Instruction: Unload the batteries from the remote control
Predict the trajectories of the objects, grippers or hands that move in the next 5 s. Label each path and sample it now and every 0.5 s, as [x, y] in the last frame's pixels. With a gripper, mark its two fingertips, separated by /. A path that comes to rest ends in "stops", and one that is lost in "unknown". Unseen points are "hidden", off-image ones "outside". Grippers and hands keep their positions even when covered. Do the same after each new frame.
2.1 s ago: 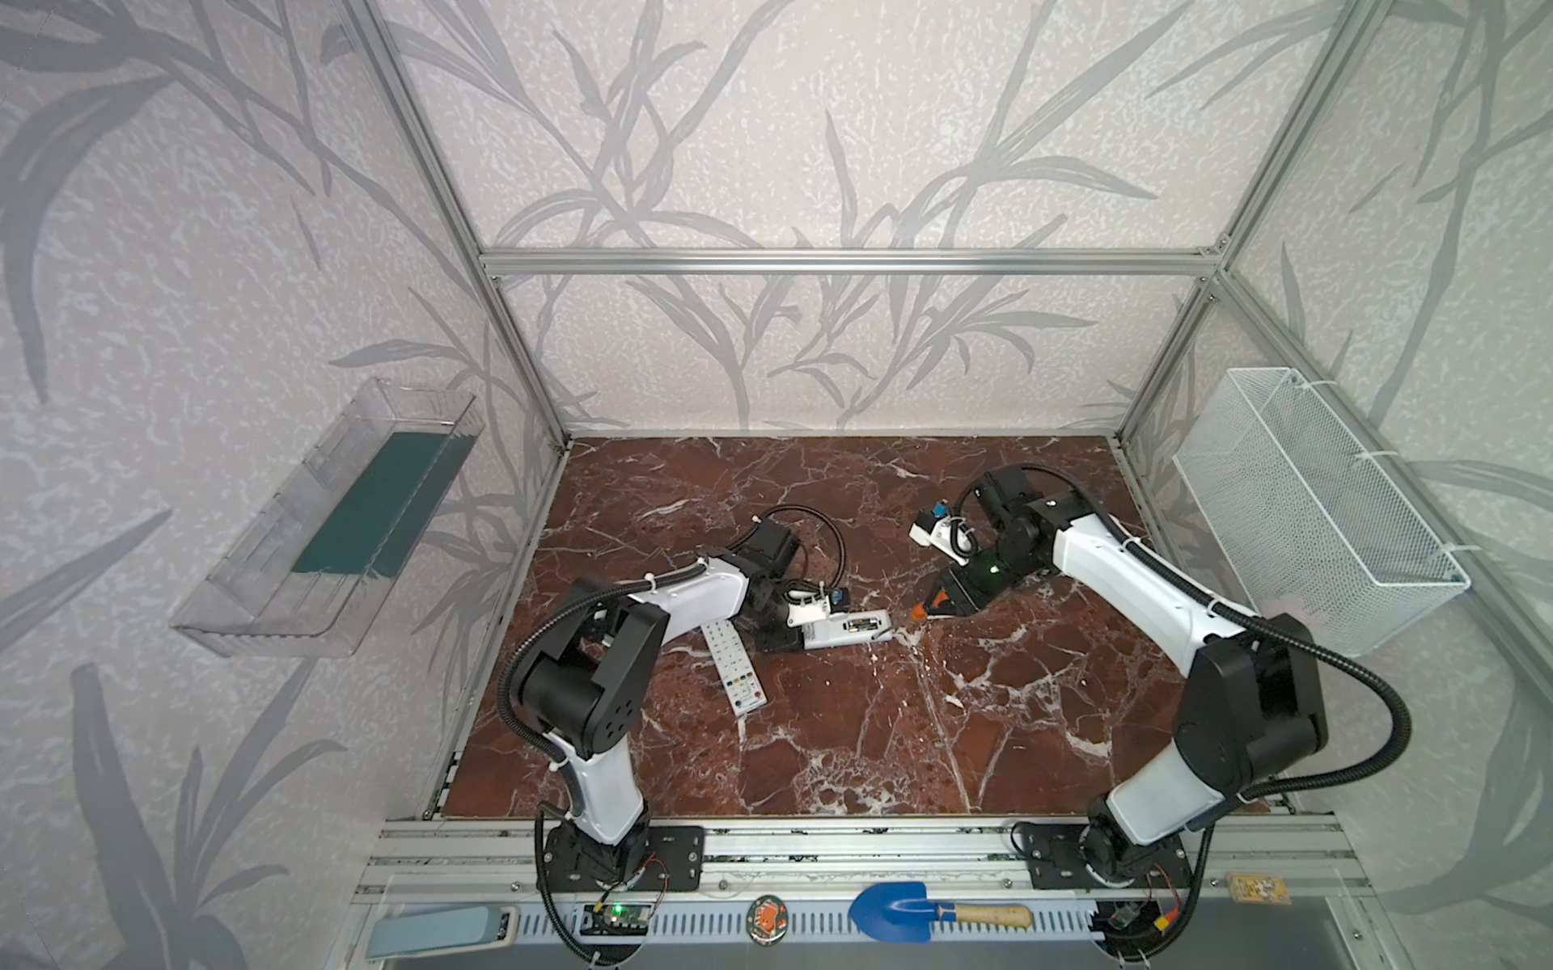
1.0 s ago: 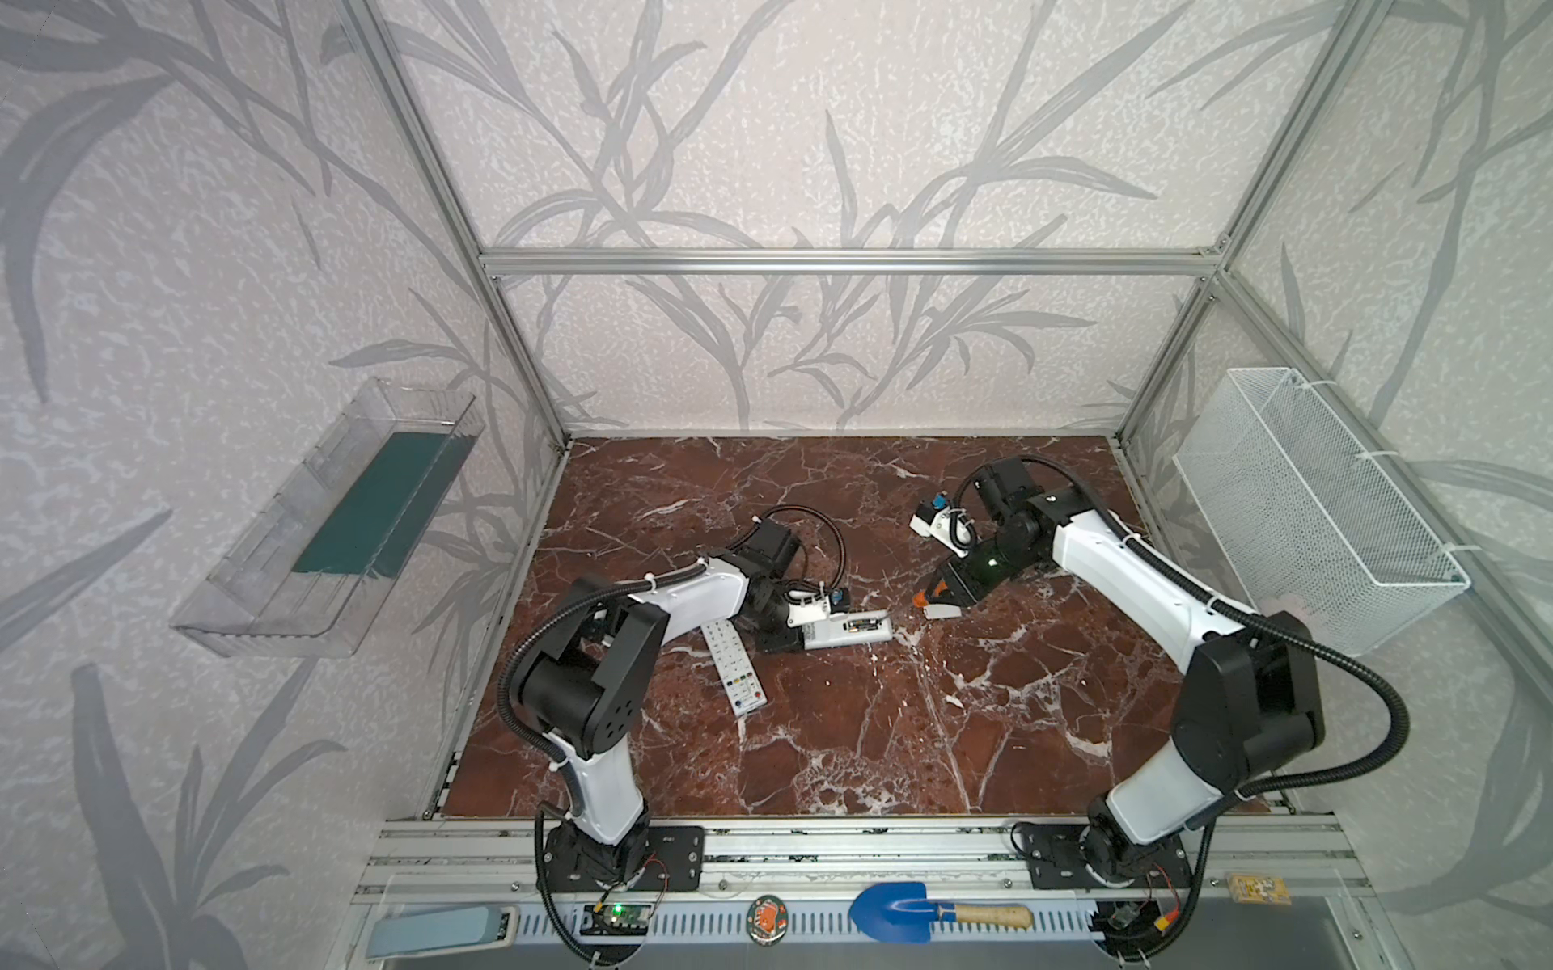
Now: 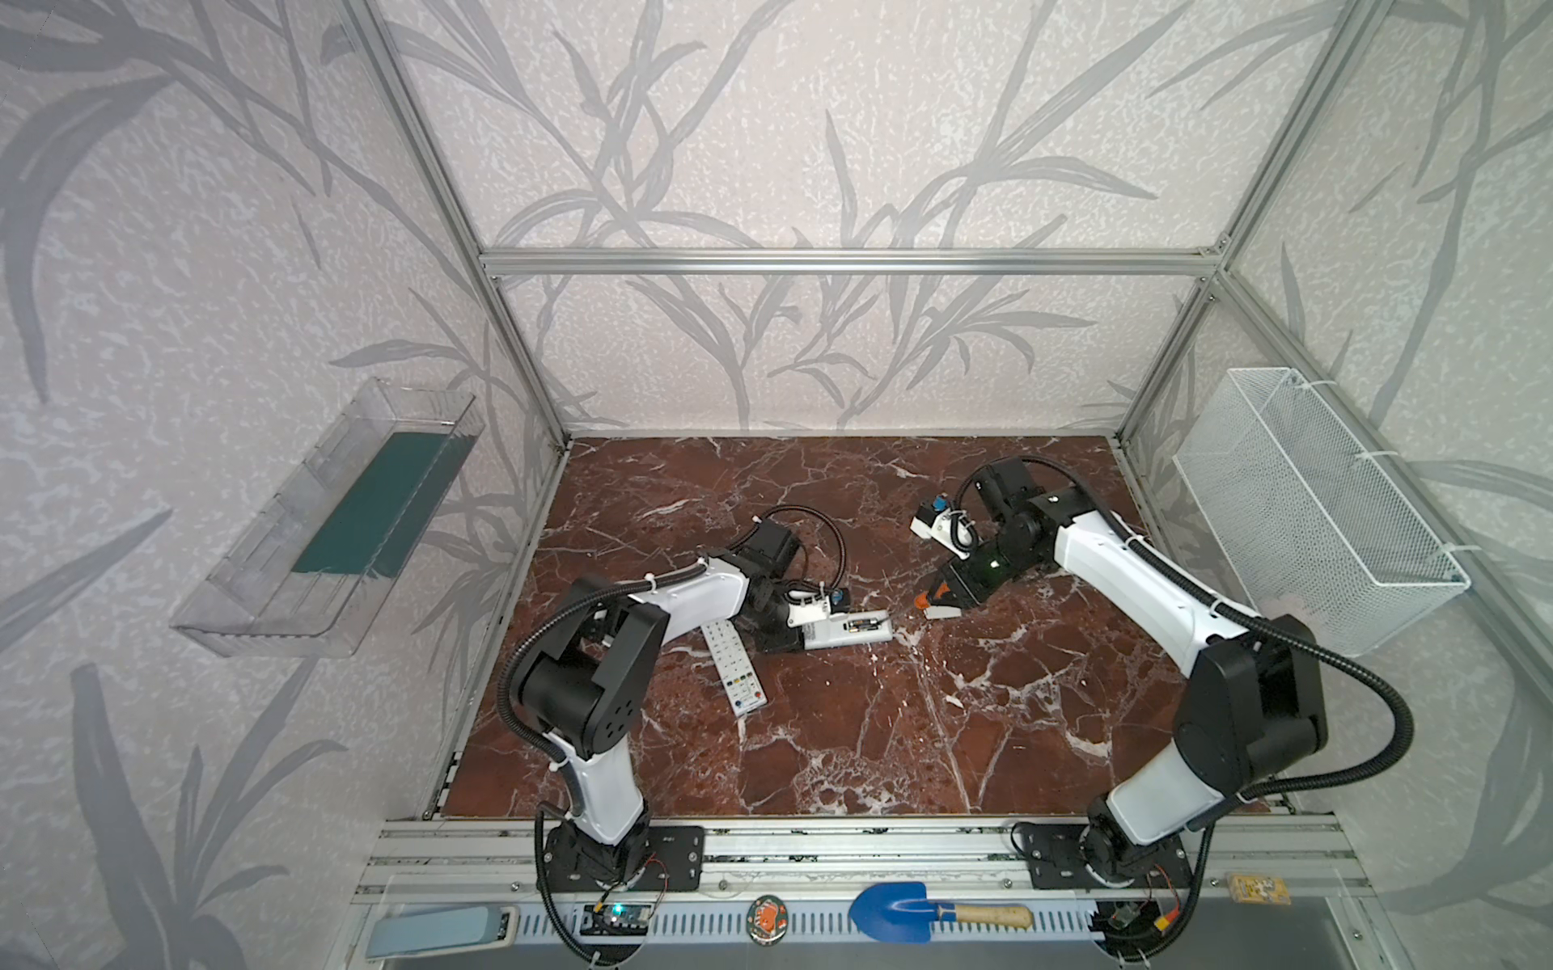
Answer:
orange-handled screwdriver: [917, 604] [920, 604] [917, 604] [914, 602] [901, 599] [905, 610] [908, 618] [908, 615] [913, 609] [928, 586] [943, 562]
white remote with open battery compartment: [835, 630] [835, 630] [834, 631] [835, 637] [848, 652] [868, 651] [883, 652] [883, 658] [877, 645] [855, 623] [834, 601]
small dark battery: [861, 621] [861, 621] [861, 621] [861, 628] [871, 647] hidden hidden hidden hidden hidden [920, 553]
left gripper: [798, 618]/[801, 650] [798, 618]/[801, 650] [798, 619]/[800, 650] [798, 625]/[800, 656] [810, 642]/[812, 671] [833, 649]/[841, 669] [853, 656]/[865, 668] [855, 661]/[869, 672] [843, 650]/[855, 667] [823, 626]/[835, 646] [802, 601]/[815, 625]
right gripper: [932, 584]/[944, 599] [934, 587]/[946, 601] [934, 584]/[946, 599] [931, 583]/[943, 598] [919, 579]/[930, 593] [918, 586]/[931, 598] [917, 591]/[932, 601] [917, 589]/[932, 598] [921, 583]/[935, 594] [940, 566]/[950, 580] [959, 549]/[965, 565]

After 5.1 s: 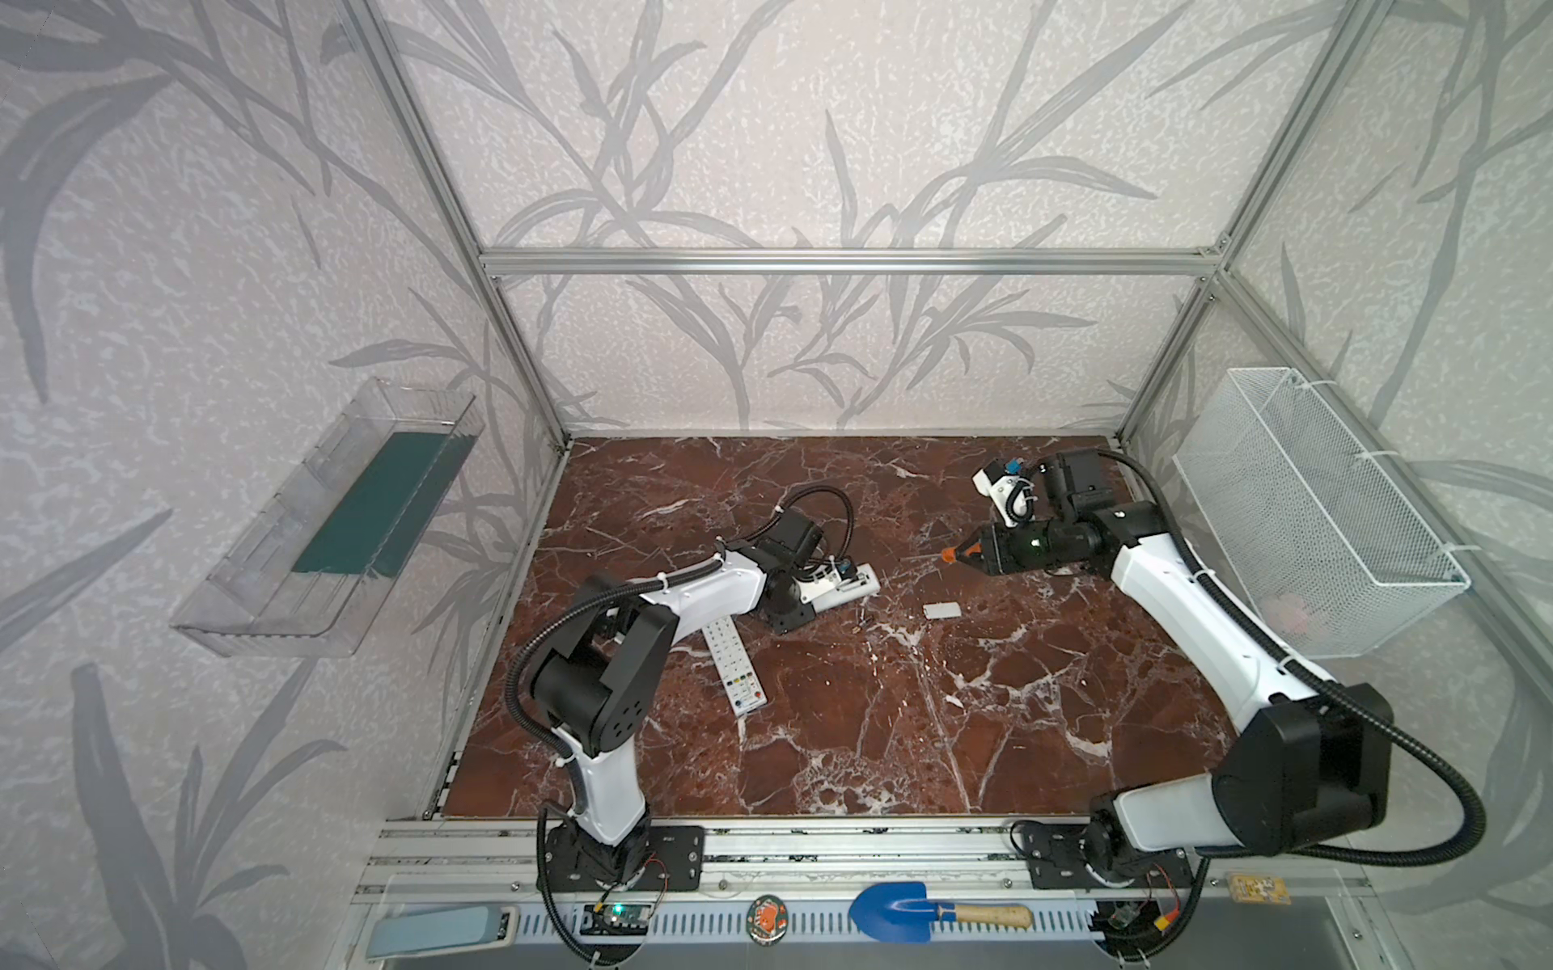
orange-handled screwdriver: [946, 558] [912, 577] [909, 582] [912, 592] [924, 588] [939, 575] [982, 536] [984, 547] [980, 535] [966, 507] [931, 496]
left gripper: [798, 597]/[811, 621] [801, 601]/[813, 628] [803, 605]/[815, 629] [803, 606]/[815, 630] [805, 610]/[817, 634] [808, 616]/[820, 640] [811, 597]/[822, 620] [811, 592]/[824, 615] [819, 554]/[820, 581] [844, 485]/[824, 512] [866, 450]/[840, 486]
right gripper: [963, 546]/[968, 563] [929, 558]/[937, 575] [926, 564]/[933, 580] [929, 581]/[933, 597] [940, 581]/[942, 598] [954, 567]/[956, 584] [989, 529]/[992, 548] [982, 540]/[989, 559] [987, 528]/[990, 547] [985, 503]/[982, 523] [952, 496]/[946, 514]

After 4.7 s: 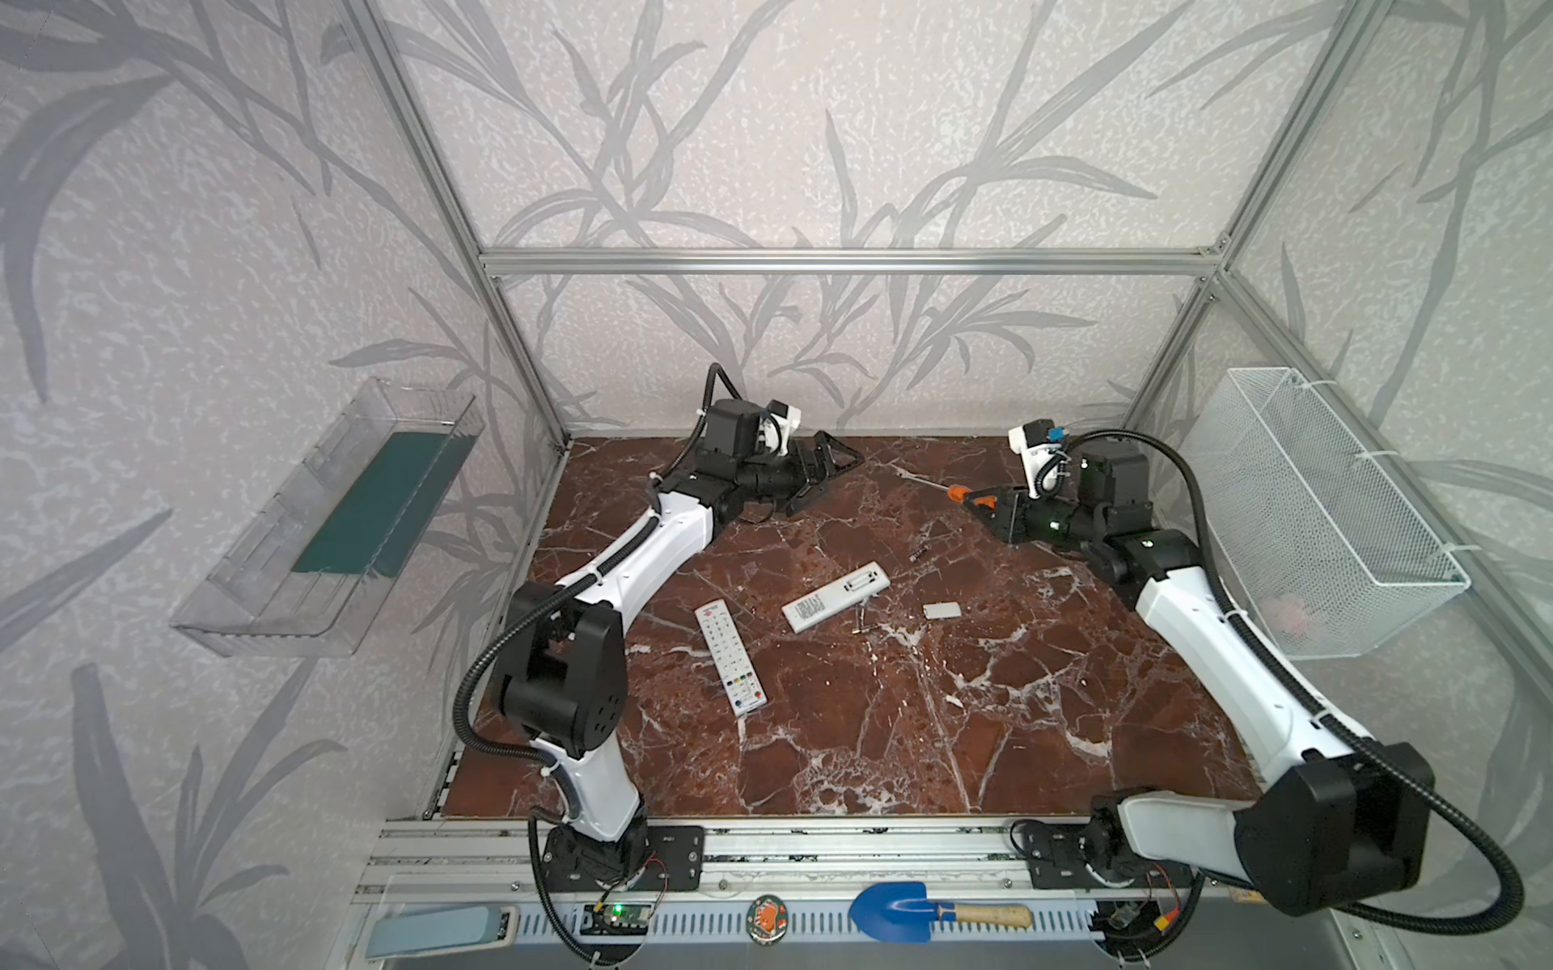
orange-handled screwdriver: [959, 492] [913, 498] [894, 491] [893, 517] [887, 534] [884, 543] [904, 561] [981, 575] [997, 575] stops
left gripper: [859, 456]/[832, 480] [870, 447]/[845, 489] [870, 456]/[853, 482] [867, 469]/[852, 486] [870, 475]/[856, 492] [873, 478]/[851, 498] [852, 481]/[823, 509] [778, 499]/[752, 517] [748, 534]/[726, 553] stops
right gripper: [978, 492]/[973, 512] [934, 498]/[928, 515] [916, 493]/[908, 510] [934, 496]/[950, 522] [905, 545]/[925, 564] [897, 562]/[915, 573] [912, 578]/[929, 583] [982, 590]/[1000, 590] [993, 591]/[1012, 591] [979, 582]/[1010, 584] [970, 516]/[990, 533]

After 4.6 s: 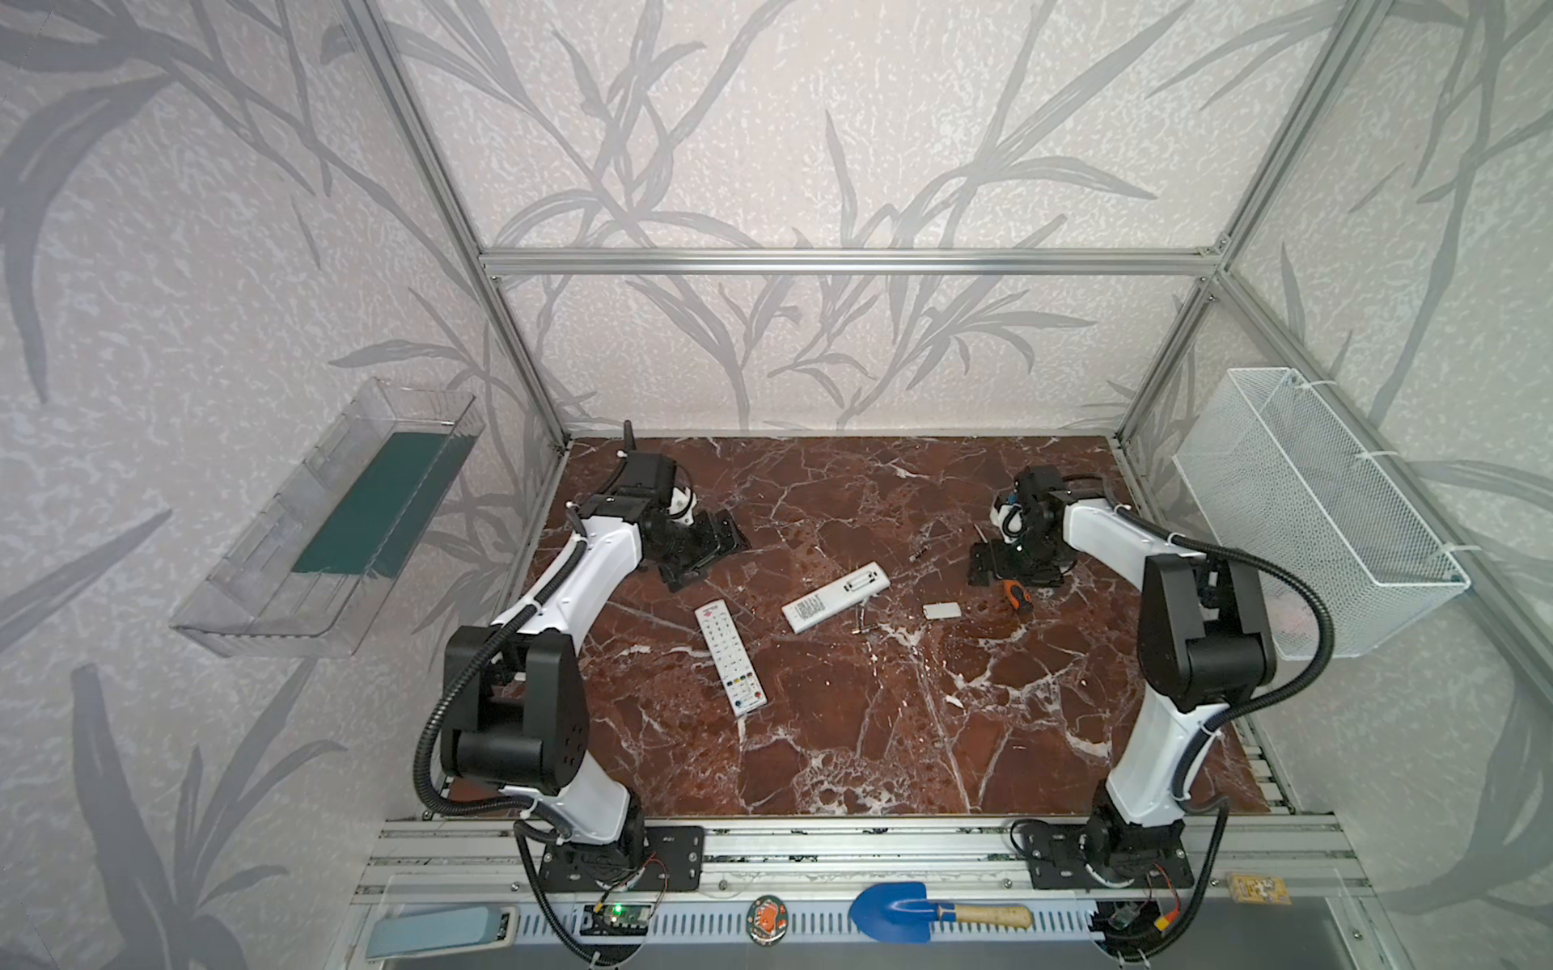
long white remote with buttons: [730, 657] [730, 657] [730, 657] [730, 657] [728, 659] [727, 663] [734, 661] [794, 611] [839, 582] stops
left gripper: [742, 536]/[721, 558] [742, 529]/[721, 550] [715, 545]/[695, 568] [688, 560]/[668, 586] [673, 570]/[654, 597] [676, 571]/[656, 597] [681, 572]/[660, 597] [716, 540]/[695, 567] [818, 529]/[786, 562] [820, 537]/[788, 560] [823, 538]/[801, 555]
right gripper: [975, 580]/[1009, 582] [968, 500]/[985, 521] [877, 574]/[897, 584] [785, 649]/[810, 646] [726, 700]/[752, 693] [726, 706]/[752, 698] [750, 693]/[774, 676] [819, 653]/[840, 636] [866, 628]/[886, 611] stops

